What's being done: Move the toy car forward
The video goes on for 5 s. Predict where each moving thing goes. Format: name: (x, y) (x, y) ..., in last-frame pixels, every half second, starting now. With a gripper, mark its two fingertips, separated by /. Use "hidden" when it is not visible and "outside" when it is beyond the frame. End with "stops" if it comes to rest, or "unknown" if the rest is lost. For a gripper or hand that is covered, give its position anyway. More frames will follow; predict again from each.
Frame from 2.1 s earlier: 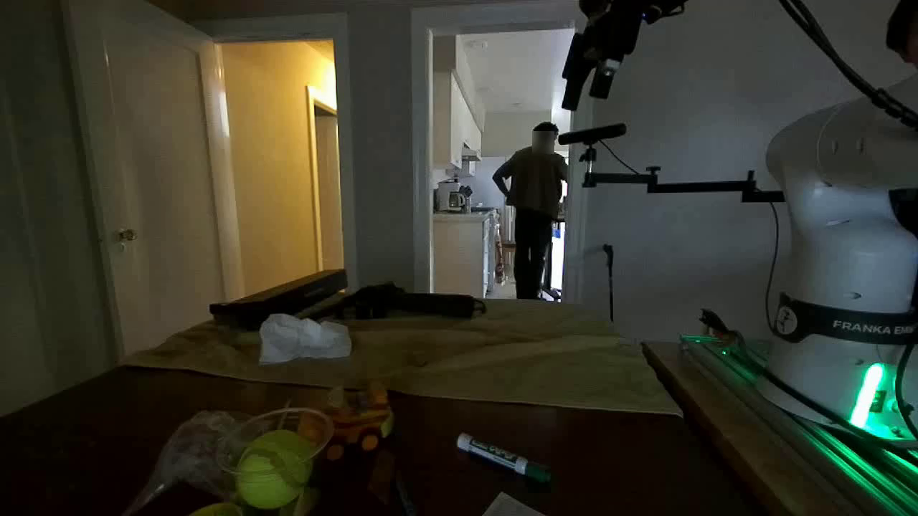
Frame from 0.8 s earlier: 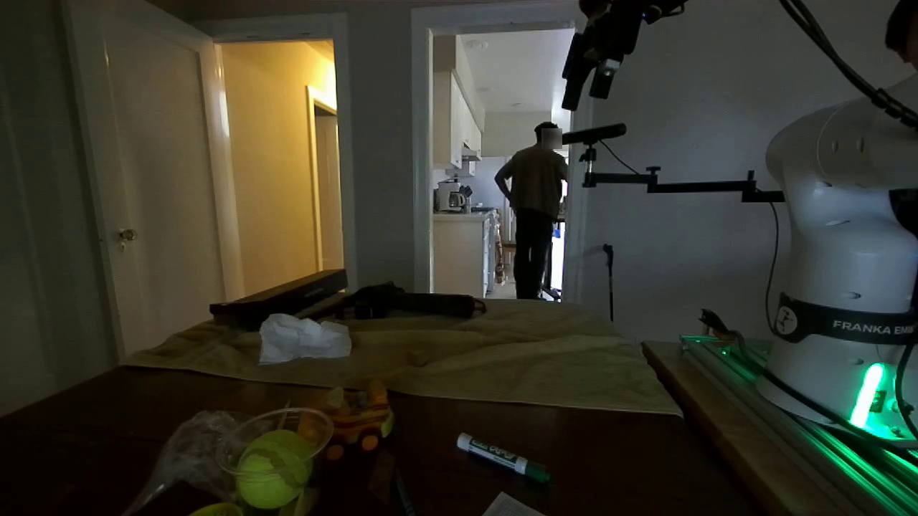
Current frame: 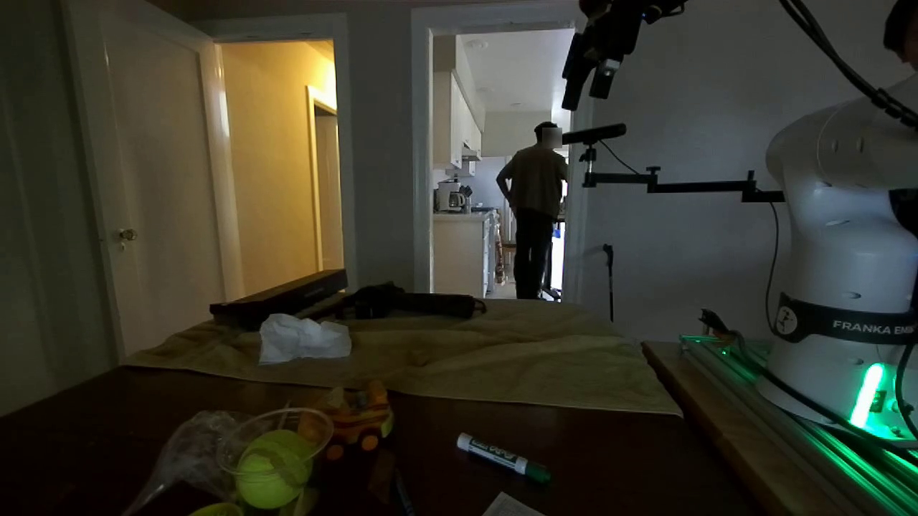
gripper: (567, 110)/(592, 100) (567, 110)/(592, 100) (561, 111)/(585, 101) (522, 131)/(542, 126) (491, 157)/(522, 157) (476, 174)/(510, 174) (468, 178)/(498, 181) (425, 197)/(445, 205) (368, 219)/(383, 226) (345, 262)/(362, 270) (344, 274)/(359, 284)

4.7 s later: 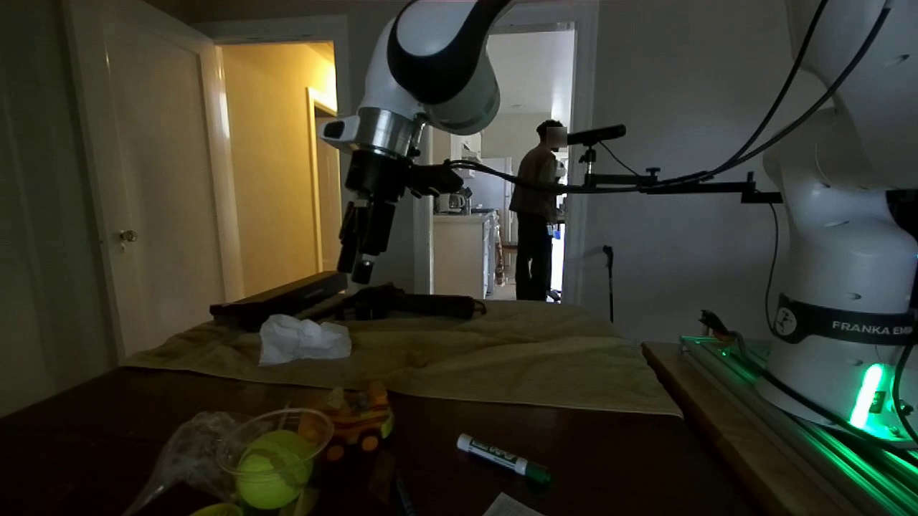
gripper: (345, 272)/(359, 282) (345, 275)/(359, 285) (364, 328)/(382, 341) (398, 362)/(414, 380) (410, 343)/(424, 364) (390, 338)/(413, 359) (386, 342)/(410, 363) (387, 348)/(409, 378) (378, 345)/(390, 377) (355, 342)/(366, 375) (331, 348)/(349, 381)

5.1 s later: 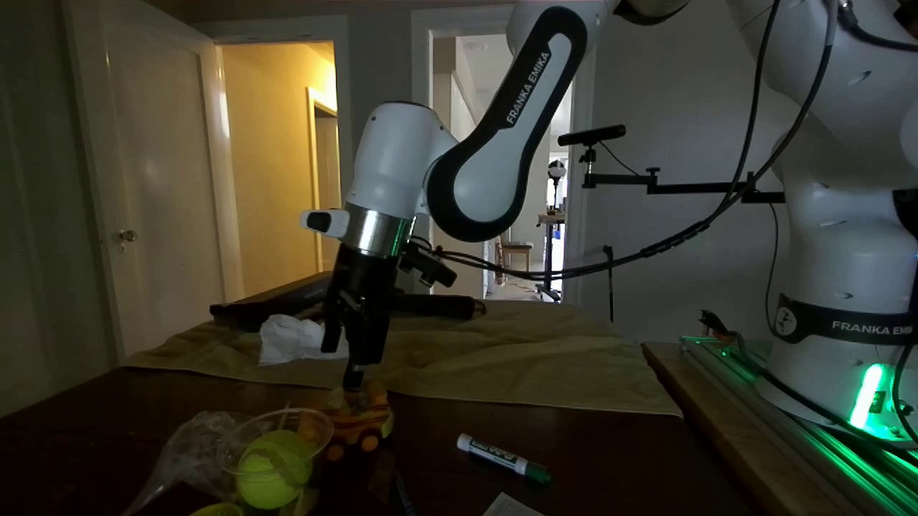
gripper: (328, 353)/(349, 385) (332, 371)/(357, 401) (333, 376)/(356, 404) (336, 382)/(352, 412) (352, 383)/(365, 411) (363, 383)/(377, 411) (353, 383)/(372, 411) (346, 387)/(365, 414) (338, 397)/(355, 426) (332, 404)/(345, 429) (331, 405)/(344, 428)

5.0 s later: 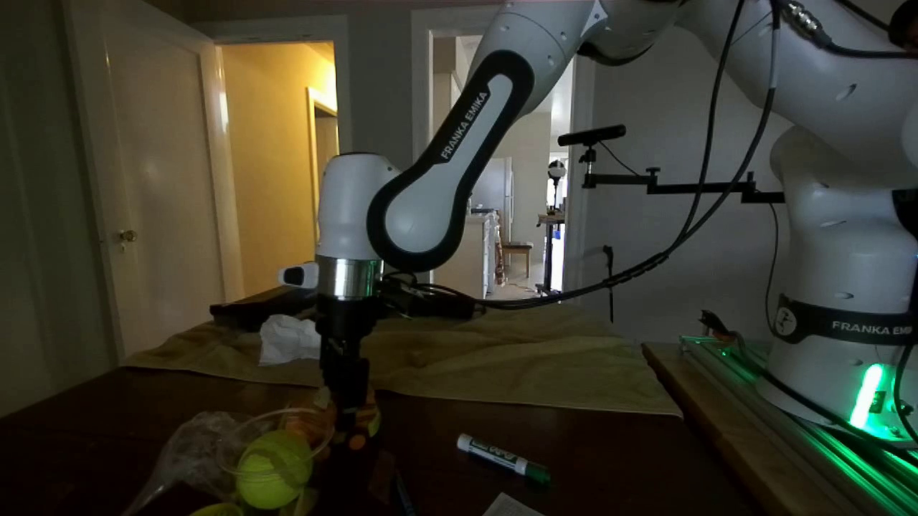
gripper: (331, 405)/(344, 428) (332, 405)/(344, 428) (334, 405)/(347, 428) (335, 404)/(348, 428) (341, 401)/(358, 429) (350, 397)/(367, 424) (346, 363)/(361, 387) (354, 361)/(363, 375) (361, 370)/(363, 372) (361, 385)/(361, 385) (343, 393)/(343, 393)

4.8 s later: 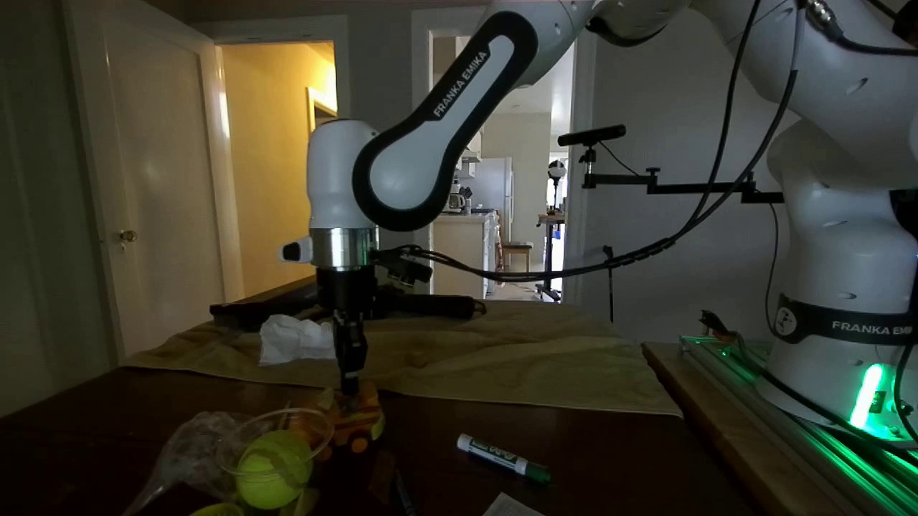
orange toy car: (337, 421) (330, 422) (325, 423) (333, 423) (386, 428) (439, 433) (481, 437) (449, 435) (418, 433) (362, 429) (222, 417)
white marker with green cap: (503, 457) (503, 457) (503, 457) (505, 458) (533, 462) (560, 467) (586, 472) (601, 475) (616, 478) (628, 480) (628, 480)
clear plastic bag: (192, 460) (192, 460) (192, 460) (192, 460) (192, 460) (192, 460) (192, 460) (192, 460) (192, 460) (182, 460) (127, 465)
small brown scrap: (382, 476) (382, 476) (382, 476) (382, 476) (383, 475) (385, 474) (384, 473) (369, 476) (355, 478) (342, 481) (339, 484)
dark blue pen: (404, 496) (404, 496) (404, 496) (405, 496) (406, 496) (408, 497) (408, 498) (404, 499) (400, 500) (393, 502) (373, 506)
gripper: (350, 392)/(351, 392) (336, 394)/(336, 394) (332, 396)/(332, 396) (342, 396)/(342, 396) (381, 400)/(381, 400) (440, 402)/(441, 402) (500, 410)/(500, 410) (533, 414)/(536, 415) (514, 388)/(532, 396) (470, 295)/(492, 306) (457, 287)/(478, 300)

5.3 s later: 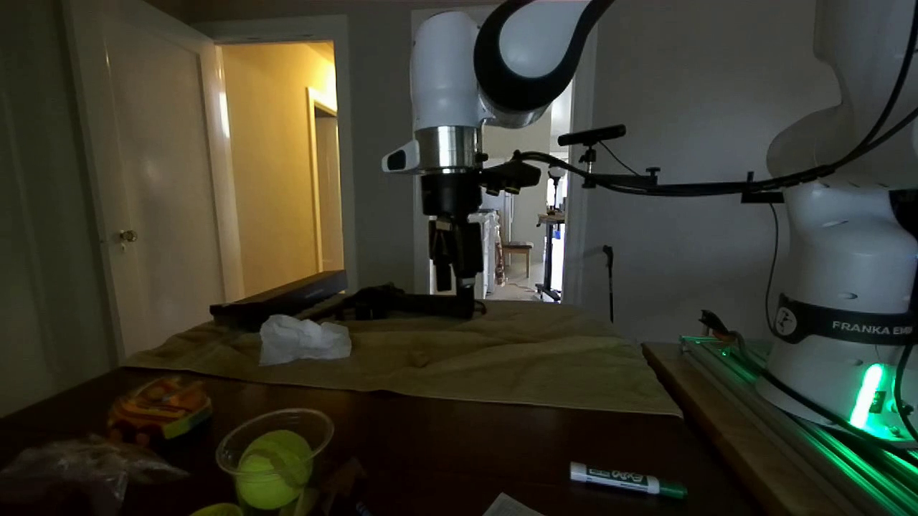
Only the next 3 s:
orange toy car: (159, 411) (54, 401) hidden hidden hidden hidden hidden
gripper: (444, 290)/(464, 304) (436, 301)/(453, 317) (430, 310)/(446, 329) (425, 313)/(442, 333) stops

